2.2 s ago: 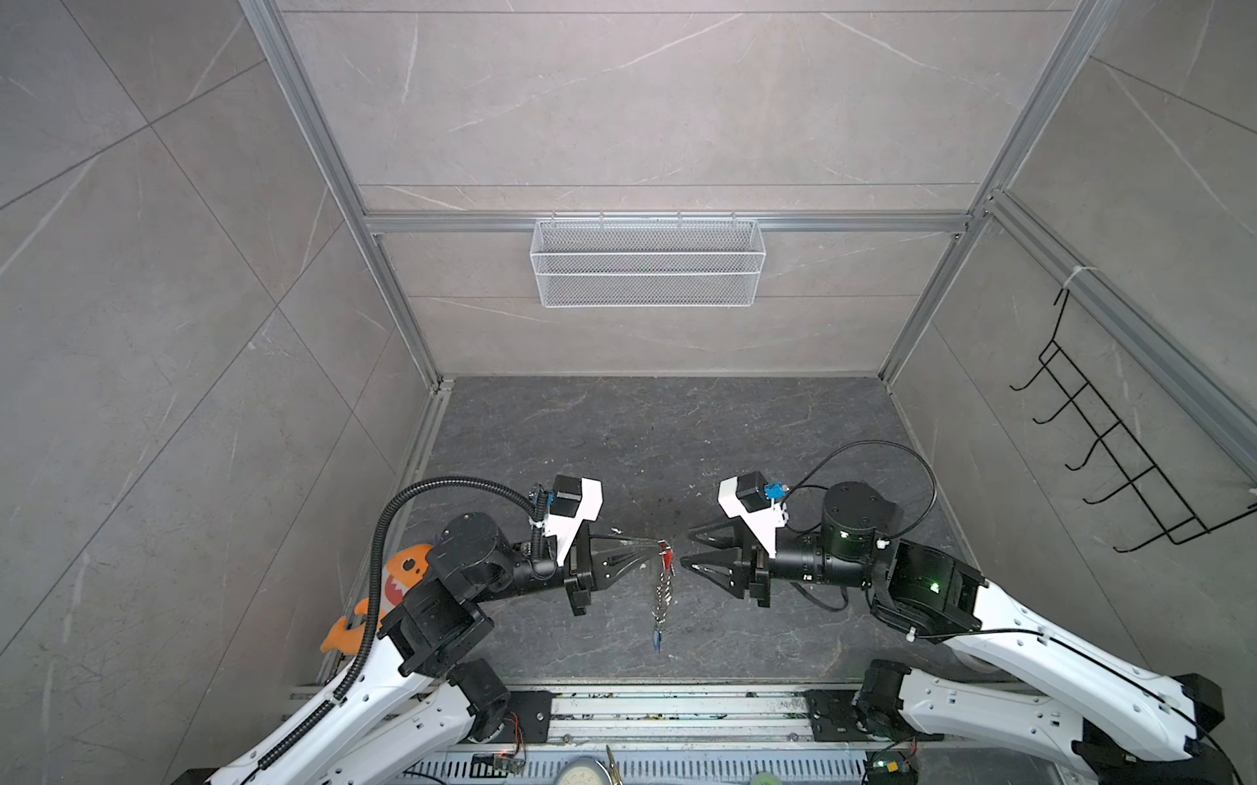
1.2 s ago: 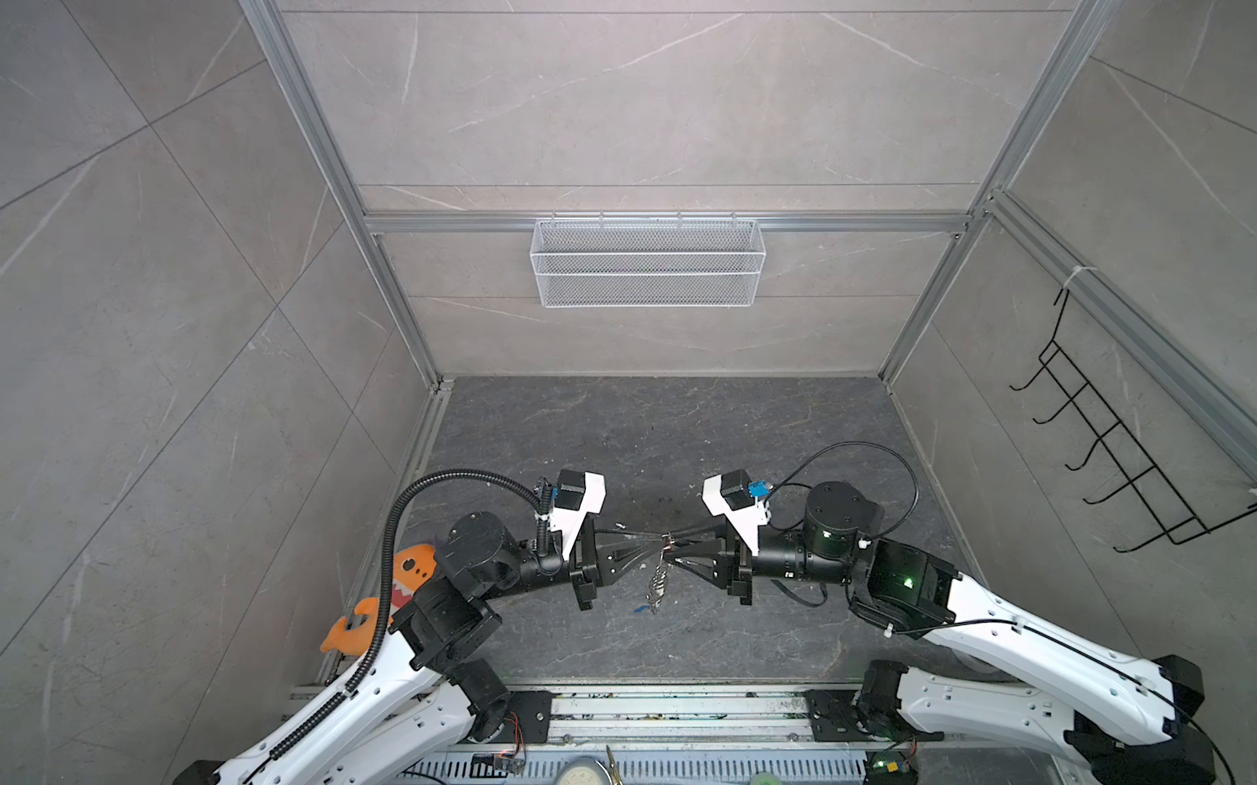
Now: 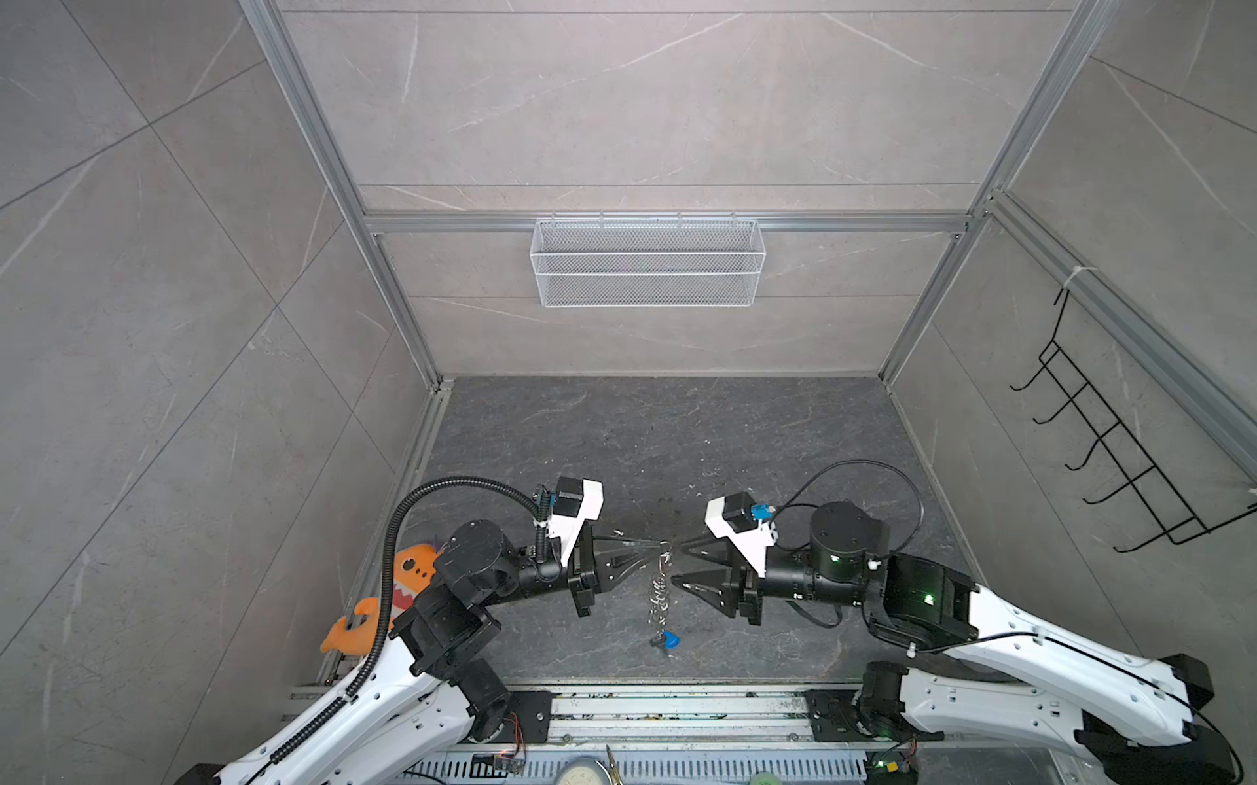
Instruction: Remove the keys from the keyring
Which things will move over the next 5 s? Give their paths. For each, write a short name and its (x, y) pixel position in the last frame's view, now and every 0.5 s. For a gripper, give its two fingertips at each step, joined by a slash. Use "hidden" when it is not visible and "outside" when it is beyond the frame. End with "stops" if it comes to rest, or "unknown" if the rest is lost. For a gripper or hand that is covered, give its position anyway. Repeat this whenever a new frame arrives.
robot's left gripper: (659, 547)/(659, 548) (665, 557)/(665, 558) (667, 564)/(667, 565) (667, 566)/(667, 566) (658, 555)/(662, 576) (668, 555)/(673, 571) (668, 567)/(671, 580) (673, 575)/(673, 576) (664, 579)/(664, 580) (663, 573)/(663, 574) (664, 566)/(664, 567)

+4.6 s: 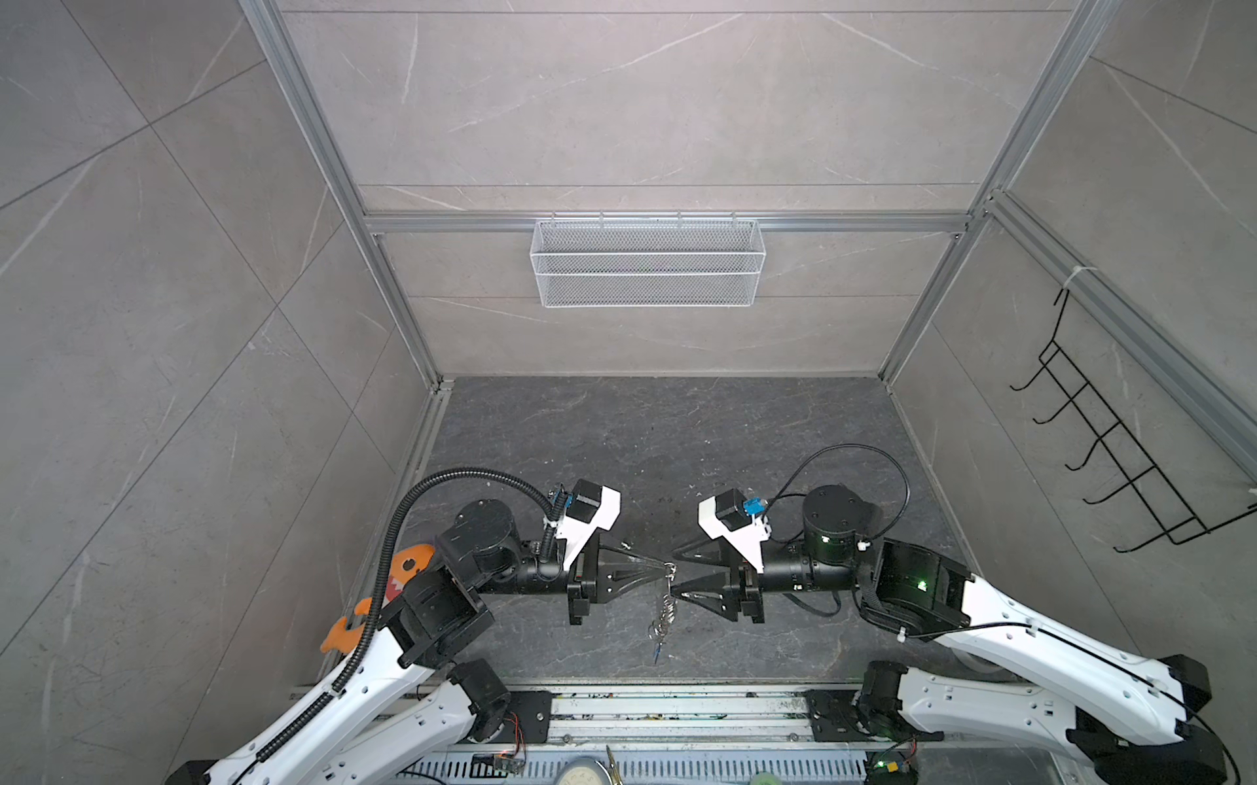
robot's right gripper: (670, 591)/(672, 557) (666, 573)/(666, 567) (654, 578)/(654, 577) (663, 590)/(665, 569) (682, 584)/(685, 552) (667, 579)/(667, 567) (673, 573)/(673, 573) (680, 573)/(680, 573) (677, 577)/(677, 577) (678, 578)/(678, 577) (689, 578)/(693, 552)

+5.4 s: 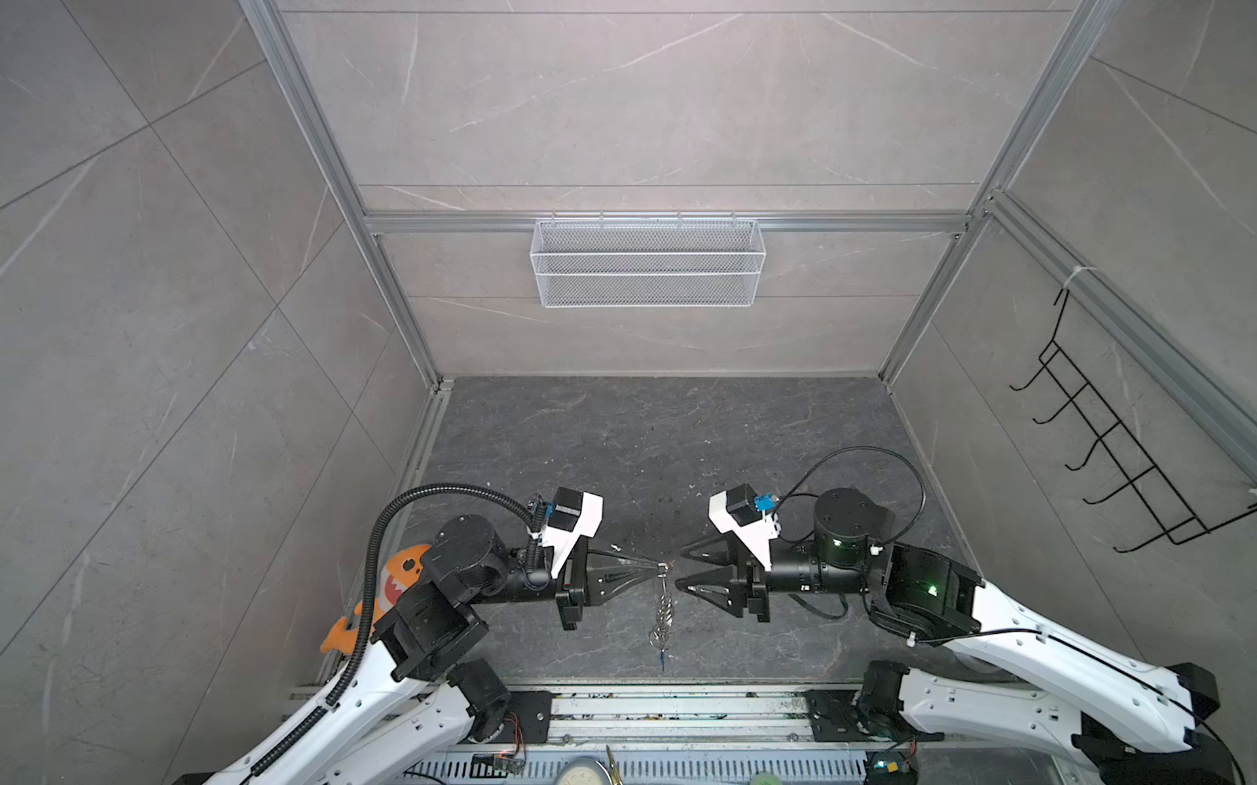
metal plate keyring with small rings: (664, 608) (659, 603) (654, 599) (637, 602) (647, 595) (666, 590) (654, 562) stops
key with red tag: hidden hidden hidden hidden (666, 561) (676, 572) (650, 522) (642, 508) (640, 509) stops
key with blue tag: (662, 659) (662, 647) (662, 634) (647, 663) (652, 641) (654, 631) (659, 606) stops
robot's left gripper: (658, 569)/(658, 570) (659, 568)/(659, 569) (654, 559)/(655, 560) (656, 560)/(656, 561) (647, 561)/(647, 562) (646, 562)/(646, 563) (646, 570)/(646, 571) (621, 537)/(632, 576) (619, 532)/(637, 566) stops
robot's right gripper: (676, 584)/(679, 554) (665, 578)/(666, 559) (661, 569)/(661, 568) (646, 581)/(647, 580) (671, 562)/(671, 561) (680, 557)/(680, 555) (680, 572)/(686, 554) (658, 549)/(672, 532) (626, 537)/(643, 529) (630, 523)/(643, 520) (628, 520)/(638, 518)

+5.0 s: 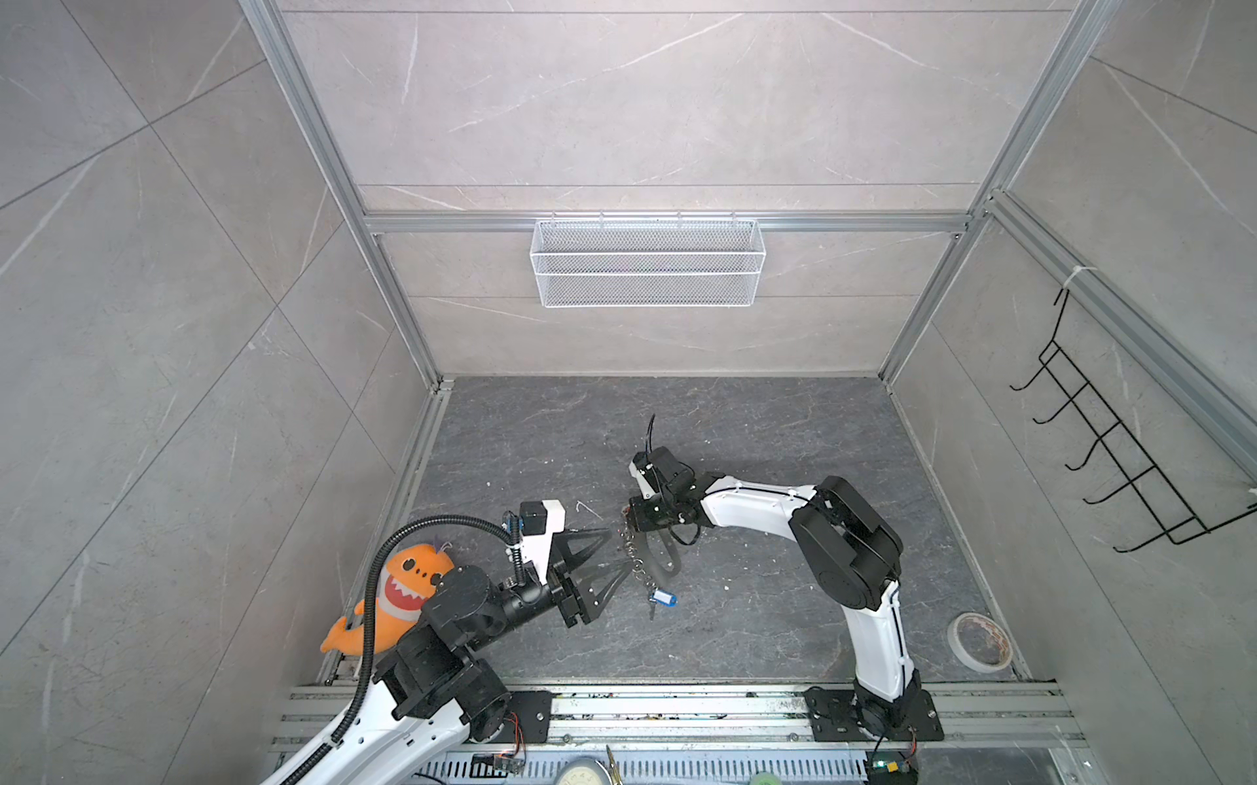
key with red tag: (632, 512) hidden hidden hidden (676, 524) (677, 527) (678, 531) (679, 535) (680, 533) (681, 530) hidden
robot's left gripper: (613, 533)/(633, 561) (613, 532)/(633, 560) (612, 534)/(634, 559) (618, 534)/(636, 550) (629, 541)/(645, 551) (645, 540)/(656, 551) (659, 535)/(671, 549) (672, 534)/(678, 542) (665, 531)/(668, 534) (673, 533)/(678, 540) (674, 533)/(679, 540)
robot's right gripper: (628, 520)/(638, 518) (631, 518)/(632, 518) (645, 520)/(645, 520) (663, 517)/(663, 517) (678, 526)/(678, 526) (687, 535)/(687, 535) (688, 540)/(688, 540) (683, 544)/(683, 544) (684, 537)/(684, 537) stops

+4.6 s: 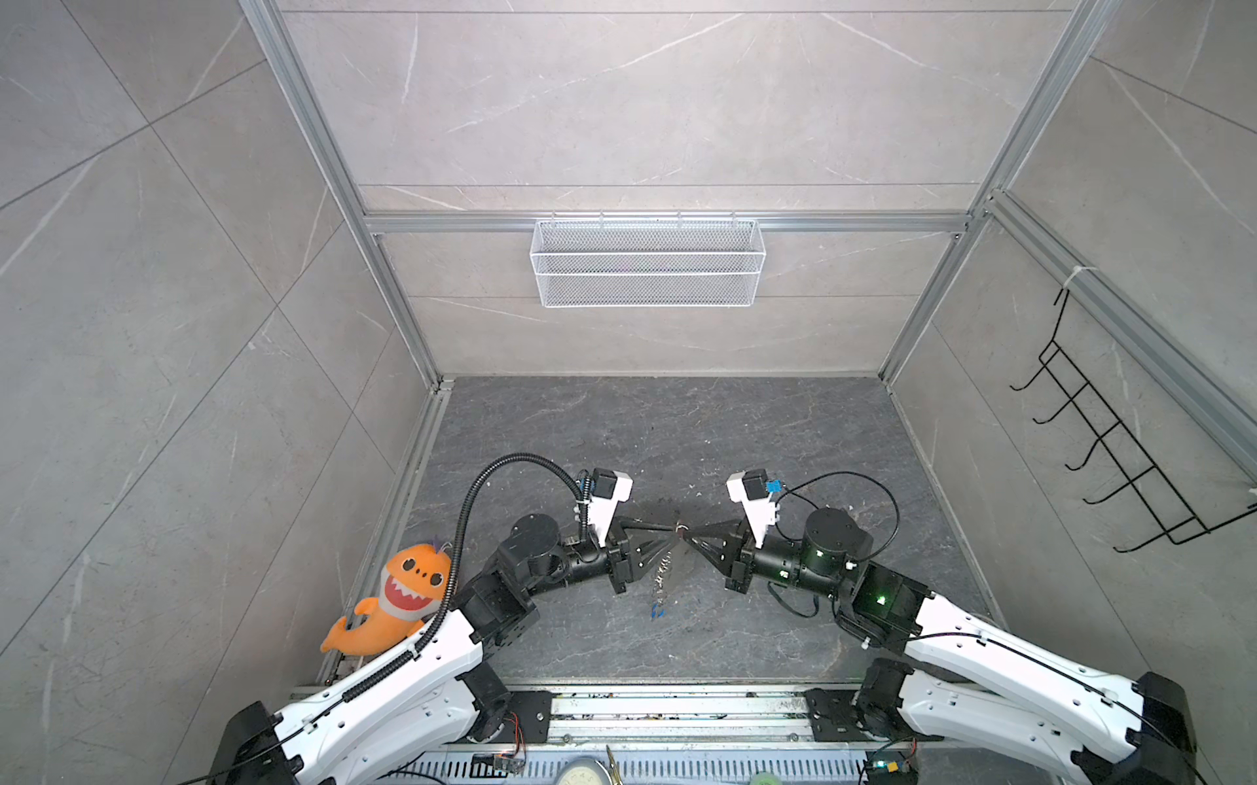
metal plate keyring with small rings: (668, 563) (672, 564) (676, 565) (678, 565) (678, 586) (679, 607) (680, 621) (680, 628) (675, 652) (670, 676) (671, 685)
key with red tag: (682, 530) hidden hidden hidden hidden (693, 583) (693, 585) (692, 590) (689, 598) (687, 606) (688, 614)
key with blue tag: (656, 608) (666, 606) (676, 603) (672, 608) (669, 628) (671, 646) (672, 661) (672, 673) (661, 705) (650, 741) (651, 763)
robot's left gripper: (673, 533)/(678, 540) (674, 533)/(679, 539) (675, 533)/(680, 540) (676, 537)/(676, 537) (677, 547)/(677, 547) (684, 580)/(685, 580) (687, 597)/(688, 597) (686, 603)/(686, 603) stops
robot's right gripper: (684, 534)/(684, 534) (683, 532)/(683, 532) (680, 534)/(680, 534) (678, 533)/(678, 533) (695, 551)/(702, 538) (706, 568)/(714, 551) (712, 580)/(718, 560) (697, 573)/(707, 556) (692, 603)/(695, 580) (688, 623)/(688, 596) (683, 621)/(679, 591)

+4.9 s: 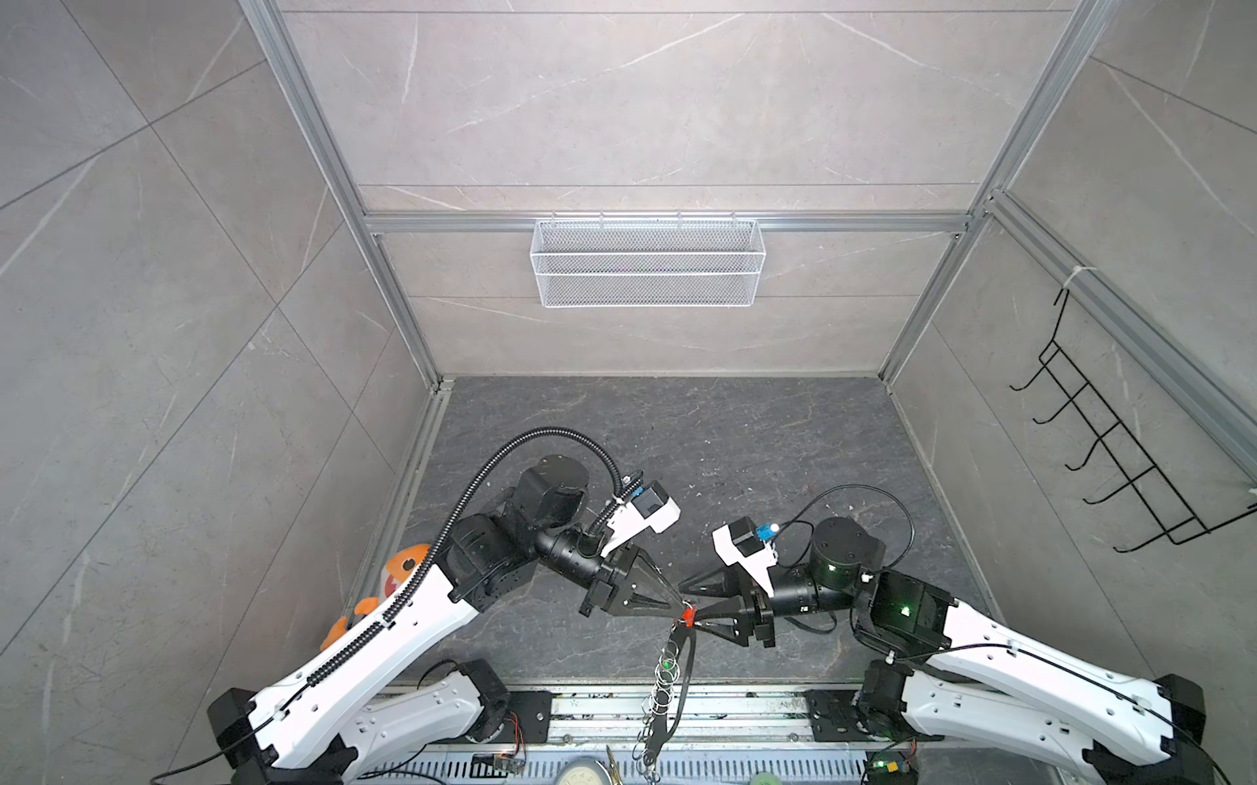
metal plate keyring with small rings: (670, 689) (678, 671) (685, 651) (682, 617) (695, 604) (683, 590) (678, 568) (668, 553) (662, 551) (671, 552) (672, 548)
key with red tag: (687, 614) (690, 611) (692, 605) (693, 587) (691, 570) (687, 559) (675, 534) (667, 519) stops
key with blue tag: (650, 769) (654, 737) (660, 701) (668, 655) (689, 651) (682, 622) (676, 614) (662, 605) (647, 593) stops
robot's left gripper: (681, 610)/(681, 610) (681, 612)/(681, 612) (682, 611)/(681, 611) (683, 600)/(683, 600) (678, 573)/(678, 574) (678, 570)/(678, 571) (672, 549)/(673, 549) (663, 521)/(663, 522) (651, 519)/(652, 520) (659, 523)/(659, 523) (668, 521)/(668, 521)
robot's right gripper: (682, 622)/(679, 592) (687, 615)/(683, 586) (691, 609)/(689, 593) (692, 581)/(692, 581) (704, 562)/(704, 562) (698, 552)/(698, 552) (674, 528)/(674, 528) (677, 506)/(677, 506) (680, 515)/(680, 515) (686, 520)/(686, 520) (670, 501)/(670, 501)

